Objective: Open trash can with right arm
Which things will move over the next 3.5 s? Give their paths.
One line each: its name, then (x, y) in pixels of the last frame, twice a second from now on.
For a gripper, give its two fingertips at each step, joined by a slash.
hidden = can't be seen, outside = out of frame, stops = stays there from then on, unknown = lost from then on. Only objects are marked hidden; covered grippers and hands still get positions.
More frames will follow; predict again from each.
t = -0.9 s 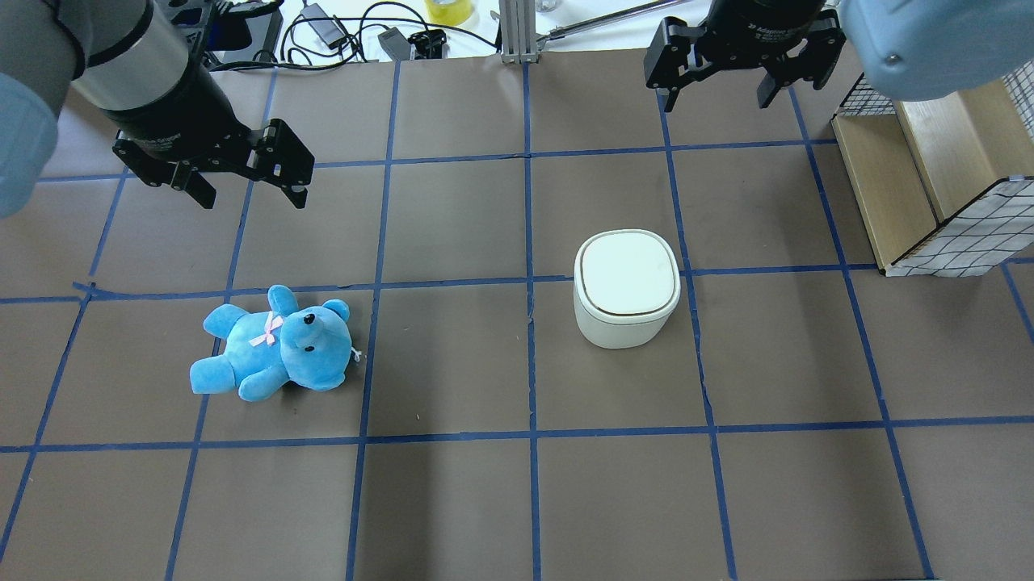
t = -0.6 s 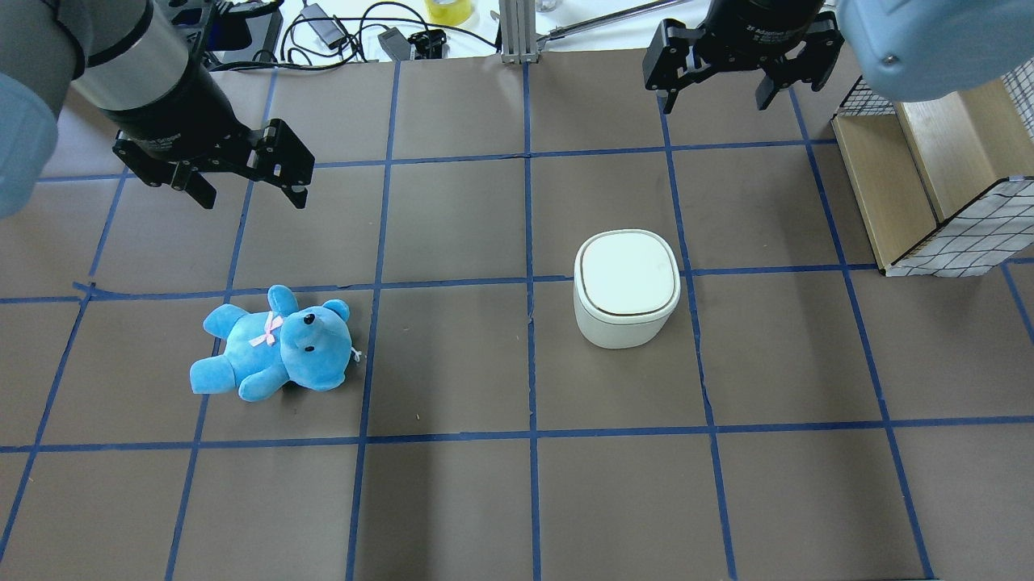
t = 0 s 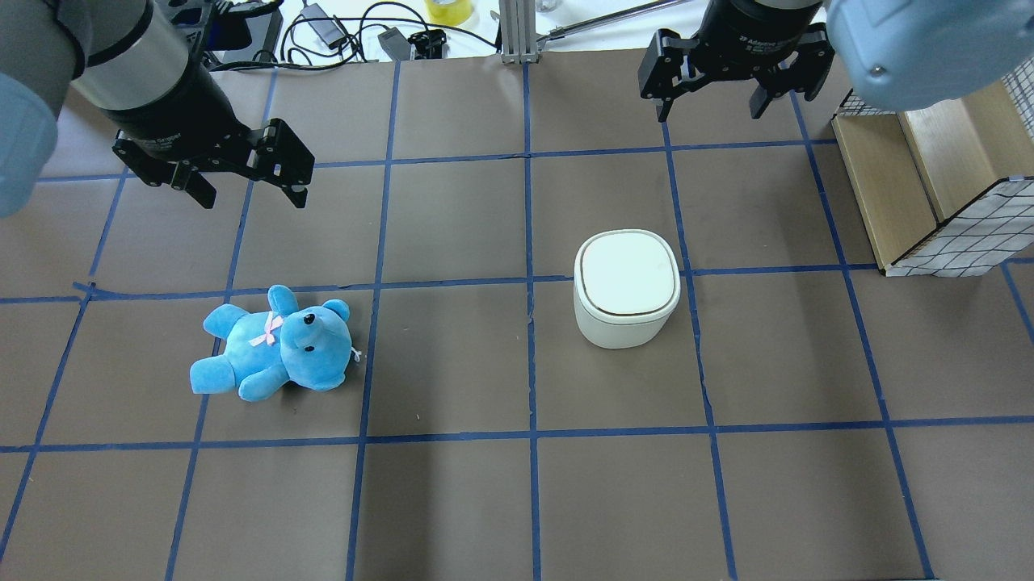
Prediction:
right gripper: (661, 121)/(755, 116) (667, 181)/(717, 178) (674, 240)/(680, 240) (661, 266)/(668, 266) (653, 257)/(670, 255) (654, 155)/(733, 151) (661, 132)/(750, 128) (667, 124)/(759, 121)

